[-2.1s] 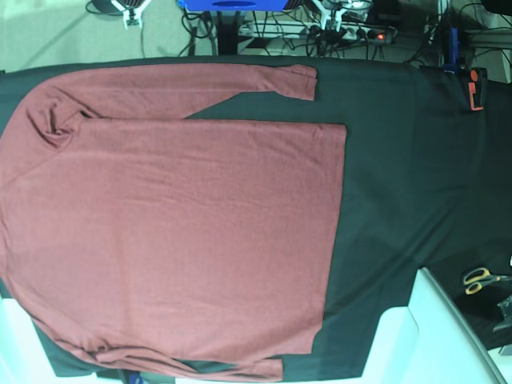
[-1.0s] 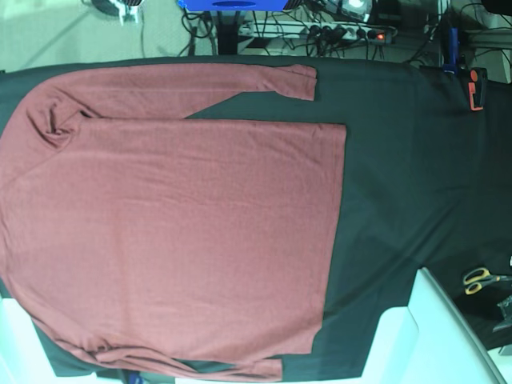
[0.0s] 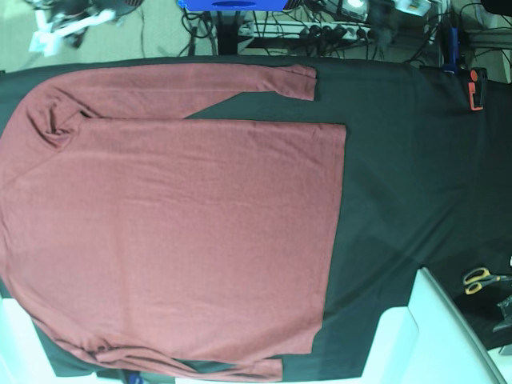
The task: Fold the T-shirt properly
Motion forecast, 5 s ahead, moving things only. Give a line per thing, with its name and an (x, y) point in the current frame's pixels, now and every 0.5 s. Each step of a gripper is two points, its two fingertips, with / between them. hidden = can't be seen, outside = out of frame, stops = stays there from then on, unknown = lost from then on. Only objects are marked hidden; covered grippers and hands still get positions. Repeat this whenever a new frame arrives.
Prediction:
robot's left gripper: (385, 47)/(385, 47) (405, 84)/(382, 81) (399, 94)/(376, 93) (344, 84)/(321, 82) (316, 82)/(294, 79) (307, 90)/(303, 89) (297, 98)/(296, 98) (296, 101)/(295, 101) stops
robot's right gripper: (72, 52)/(72, 51) (85, 116)/(66, 108) (53, 131)/(38, 116) (51, 133)/(37, 118) (51, 133)/(37, 117) (50, 133)/(36, 118) (26, 108)/(18, 88) (21, 112)/(15, 92) (15, 122)/(10, 101) (34, 115)/(31, 108) (35, 106)/(33, 100)

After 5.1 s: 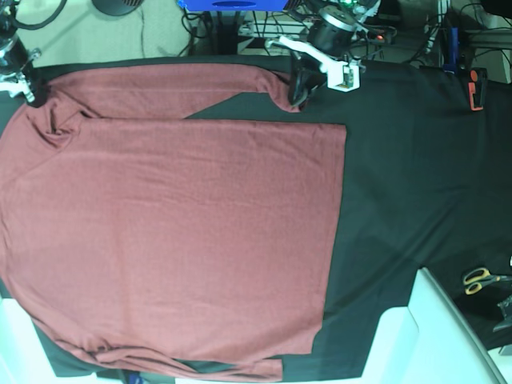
dusty red long-sleeved T-shirt: (162, 219) (162, 221) (162, 223) (163, 231) (163, 235) (164, 238) stops
robot's left gripper: (297, 104)/(296, 104) (297, 101)/(296, 101) (279, 130)/(279, 130) (302, 151)/(301, 151) (303, 170)/(302, 169) (308, 180)/(307, 180) (307, 193)/(306, 193) (314, 181)/(313, 181) (352, 191)/(318, 193) (383, 145)/(347, 143) (375, 130)/(340, 129)
robot's right gripper: (36, 106)/(33, 100) (40, 102)/(39, 102) (29, 114)/(29, 113) (29, 129)/(29, 129) (21, 147)/(21, 147) (21, 157)/(21, 156) (22, 164)/(22, 164) (28, 174)/(28, 173) (7, 212)/outside (14, 143)/(14, 117) (1, 165)/(4, 139)

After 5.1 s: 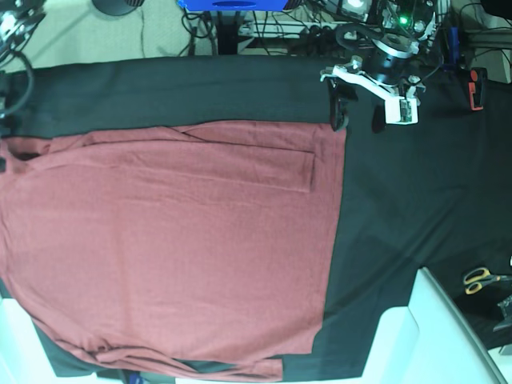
robot's left gripper: (375, 130)/(340, 129) (374, 120)/(339, 119) (374, 98)/(345, 104) (364, 99)/(335, 103) (363, 99)/(335, 103) (359, 92)/(333, 101) (362, 110)/(338, 120) (360, 121)/(327, 137) (339, 138)/(307, 156) (319, 136)/(319, 136) (326, 123)/(326, 123)
robot's right gripper: outside/(1, 143) (9, 192)/(10, 168) (10, 183)/(10, 162) (8, 160)/(6, 137) (15, 175)/(12, 152) (15, 159)/(15, 158) (15, 158)/(15, 158) (17, 156)/(17, 155) (17, 156)/(17, 155) (17, 156)/(17, 155) outside

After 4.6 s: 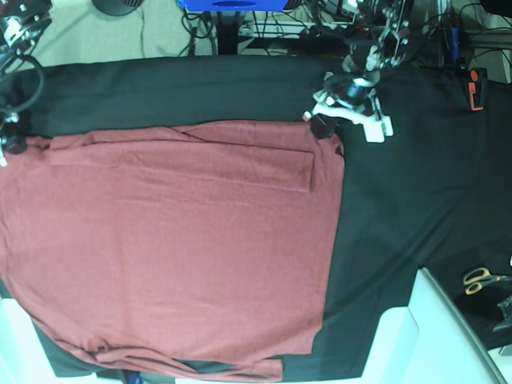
dusty red long-sleeved T-shirt: (163, 242) (163, 230) (166, 217) (166, 217) (166, 221) (164, 227) (163, 234) (164, 240) (164, 245) stops
robot's left gripper: (322, 135)/(322, 135) (326, 119)/(326, 120) (339, 103)/(338, 103) (339, 110)/(338, 110) (343, 128)/(342, 128) (329, 153)/(329, 153) (331, 165)/(331, 165) (335, 174)/(335, 174) (348, 186)/(347, 186) (349, 188)/(348, 189) (350, 194)/(349, 194)
robot's right gripper: (15, 154)/(15, 153) outside (3, 109)/(2, 109) (2, 112)/(1, 111) (12, 147)/(12, 146) (9, 161)/(9, 160) (12, 171)/(12, 170) (12, 186)/(11, 185) (5, 181)/(5, 181) (6, 182)/(5, 181) (13, 197)/(12, 196)

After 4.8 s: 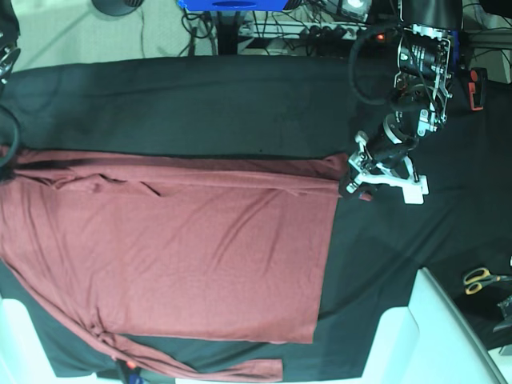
robot's left gripper: (350, 196)/(349, 197) (350, 194)/(350, 195) (353, 195)/(344, 205) (402, 200)/(385, 224) (381, 121)/(381, 121) (374, 106)/(374, 106) (374, 108)/(374, 108) (374, 108)/(374, 108) (374, 108)/(374, 108) (389, 109)/(378, 112) (399, 109)/(388, 112)
robot's right gripper: (6, 183)/(5, 182) (10, 194)/(10, 193) (14, 210)/(4, 183) outside (20, 171)/(20, 170) (16, 168)/(16, 167) (12, 171)/(12, 170) (10, 201)/(9, 201) outside outside outside

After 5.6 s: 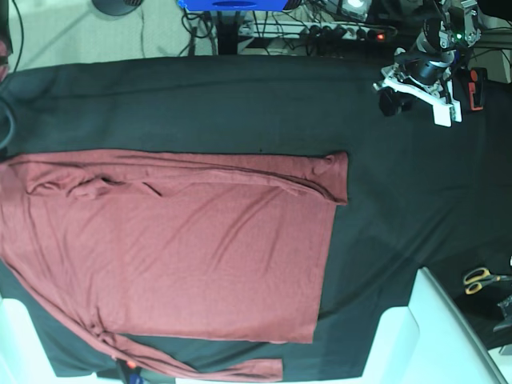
dusty red long-sleeved T-shirt: (164, 246) (164, 246) (164, 246) (164, 246) (164, 246) (165, 244) (167, 242) (169, 236) (172, 217) (176, 201) (178, 191)
robot's left gripper: (399, 110)/(388, 113) (400, 110)/(389, 113) (389, 128)/(368, 146) (352, 146)/(338, 162) (347, 162)/(334, 179) (328, 168)/(327, 168) (340, 171)/(339, 172) (335, 151)/(334, 152) (343, 135)/(343, 136) (348, 112)/(346, 112) (362, 106)/(361, 107)
robot's right gripper: outside outside/(2, 170) (3, 173)/(4, 172) (5, 171)/(6, 170) (5, 171)/(6, 170) (5, 170)/(6, 169) outside outside outside outside outside

